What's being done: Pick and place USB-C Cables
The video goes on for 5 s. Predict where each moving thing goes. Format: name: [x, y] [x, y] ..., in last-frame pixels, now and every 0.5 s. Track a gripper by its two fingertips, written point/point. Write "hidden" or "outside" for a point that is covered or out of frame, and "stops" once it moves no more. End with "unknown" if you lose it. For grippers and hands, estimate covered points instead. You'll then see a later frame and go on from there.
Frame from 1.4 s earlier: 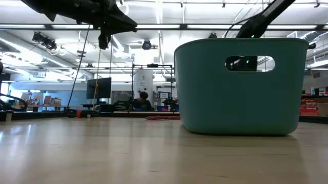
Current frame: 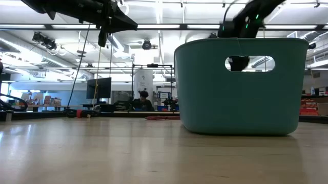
robot's left gripper: [138, 27]/[138, 25] [138, 26]/[138, 25] [139, 21]/[139, 20] [139, 19]/[139, 19] [139, 19]/[139, 19] [139, 19]/[139, 19] [139, 25]/[139, 25] [146, 69]/[148, 67] [157, 99]/[163, 95] [153, 113]/[161, 111] [150, 121]/[153, 121]
robot's right gripper: [230, 79]/[230, 80] [208, 29]/[207, 30] [209, 66]/[209, 66] [211, 90]/[210, 91] [208, 92]/[206, 92] [205, 68]/[204, 69] [206, 15]/[208, 19] [214, 21]/[217, 25] [213, 20]/[216, 26] stops

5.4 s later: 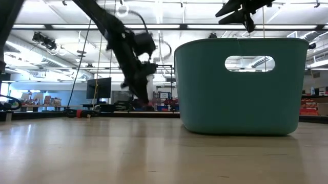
red coiled cable: [162, 107] [175, 51] [197, 32] hidden hidden hidden hidden hidden hidden hidden hidden
black cable with red strap: [82, 113] [82, 113] [82, 113] [82, 113] [82, 113] [82, 113] [82, 113] [82, 113] [82, 113] [81, 113] [85, 101]
green plastic basket: [241, 86] [241, 86] [241, 86] [239, 86] [232, 86] stops
robot's left gripper: [147, 106]/[147, 106] [166, 47]/[166, 47] [185, 40]/[185, 40] [189, 69]/[189, 68] [195, 77]/[196, 76] [192, 79]/[198, 73] [176, 46]/[179, 42] [97, 80]/[101, 81] [77, 99]/[81, 101] [82, 113]/[82, 115] [82, 112]/[82, 112]
robot's right gripper: [216, 16]/[219, 22] [218, 15]/[220, 21] [225, 7]/[227, 14] [242, 10]/[243, 17] [257, 0]/[257, 7] outside/[261, 5] [255, 11]/[256, 19] [238, 14]/[239, 22] [221, 10]/[222, 18] [217, 3]/[218, 11] outside/[221, 1]

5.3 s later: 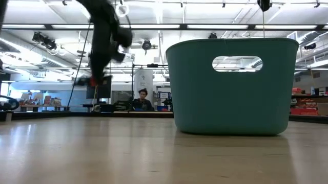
black cable with red strap: [93, 81] [173, 20] [195, 42] [216, 64] hidden hidden hidden hidden hidden hidden hidden
robot's left gripper: [96, 86]/[96, 86] [173, 24]/[174, 21] [220, 48]/[223, 45] [217, 71]/[221, 67] [206, 86]/[212, 81] [217, 58]/[230, 41] [188, 18]/[192, 12] outside outside outside outside
robot's right gripper: outside outside/[240, 3] outside outside outside outside/[265, 1] [259, 1]/[255, 10] [249, 13]/[249, 13] [262, 21]/[262, 21] [257, 33]/[257, 33] [256, 47]/[255, 48]

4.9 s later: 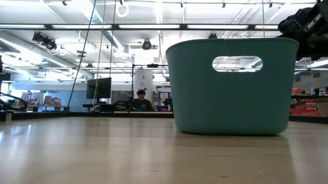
robot's left gripper: outside outside [64, 10]/[64, 10] [81, 23]/[81, 23] [78, 37]/[78, 37] [81, 52]/[80, 52] [82, 46]/[82, 46] stops
robot's right gripper: [255, 47]/[255, 48] [256, 47]/[255, 48] [256, 46]/[255, 48] [255, 45]/[254, 46] [255, 45]/[254, 46] [255, 45]/[254, 46] [255, 45]/[254, 47] [260, 42]/[259, 43] [255, 46]/[254, 47] stops

